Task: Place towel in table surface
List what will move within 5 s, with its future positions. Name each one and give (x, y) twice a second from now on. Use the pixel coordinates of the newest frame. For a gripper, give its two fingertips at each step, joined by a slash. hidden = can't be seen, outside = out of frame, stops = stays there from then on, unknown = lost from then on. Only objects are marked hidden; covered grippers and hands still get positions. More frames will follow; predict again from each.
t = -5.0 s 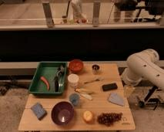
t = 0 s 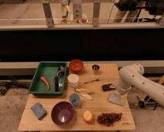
robot's right gripper: (121, 101)/(110, 86) (121, 101)/(110, 86) (120, 100)/(109, 87) (118, 99)/(109, 87) (118, 98)/(109, 87) (116, 97)/(109, 88) (115, 96)/(110, 90) stops

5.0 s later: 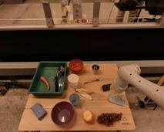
robot's right gripper: (114, 96)/(109, 90) (114, 96)/(109, 90) (114, 96)/(109, 90) (114, 96)/(109, 89) (114, 96)/(108, 89) (114, 96)/(108, 89) (113, 95)/(108, 88) (113, 94)/(108, 88) (112, 92)/(109, 88) (112, 91)/(109, 87) (117, 97)/(108, 83)

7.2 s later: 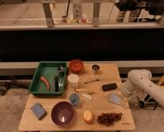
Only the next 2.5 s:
robot's right gripper: (122, 104)/(115, 90) (121, 105)/(114, 90) (122, 105)/(114, 91) (121, 106)/(114, 92) (121, 107)/(113, 93) (120, 107)/(113, 93)

